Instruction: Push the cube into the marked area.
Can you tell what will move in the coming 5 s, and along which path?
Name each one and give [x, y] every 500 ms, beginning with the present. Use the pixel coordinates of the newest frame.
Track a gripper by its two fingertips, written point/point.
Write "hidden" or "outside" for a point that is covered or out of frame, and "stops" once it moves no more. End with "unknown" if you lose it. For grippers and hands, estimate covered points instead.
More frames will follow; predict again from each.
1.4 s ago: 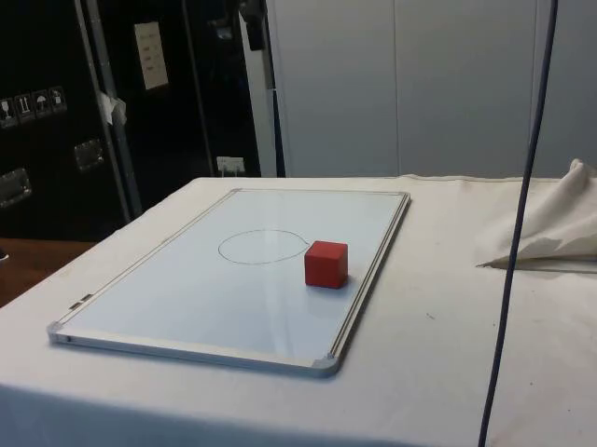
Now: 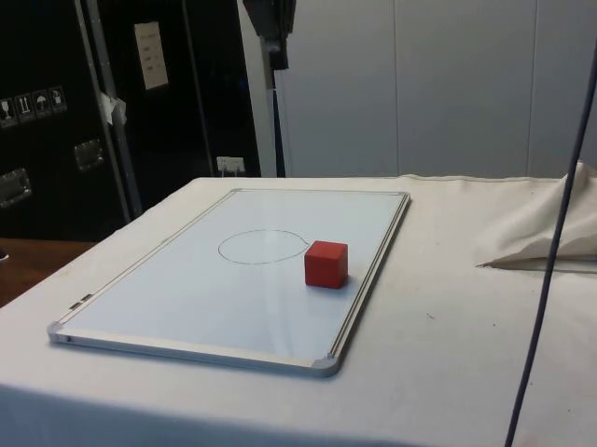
black gripper: [279, 69]/[281, 67] [314, 97]/[316, 95] [344, 142]/[346, 140] [372, 184]/[373, 182] [381, 214]/[382, 211] [366, 236]/[368, 233] [360, 258]/[362, 255] [355, 280]/[357, 276] [353, 289]/[354, 285] [338, 269]/[340, 266] [334, 272]/[336, 269]

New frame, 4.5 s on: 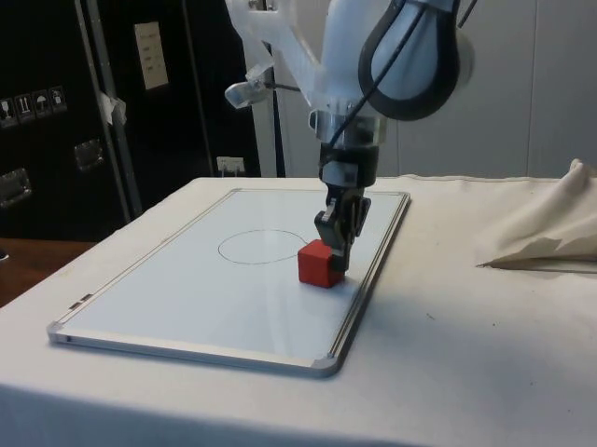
red cube: [321, 264] [318, 262] [305, 255] [294, 255] [289, 251] [284, 245] [279, 239] [273, 233] [269, 231] stops
black gripper: [338, 269]/[340, 266] [334, 272]/[336, 269] [321, 264]/[324, 261] [304, 263]/[307, 260] [298, 263]/[301, 260] [293, 257]/[297, 255] [289, 250]/[293, 248] [287, 242]/[291, 240] [277, 235]/[280, 233] [267, 216]/[271, 214] [260, 197]/[263, 195]

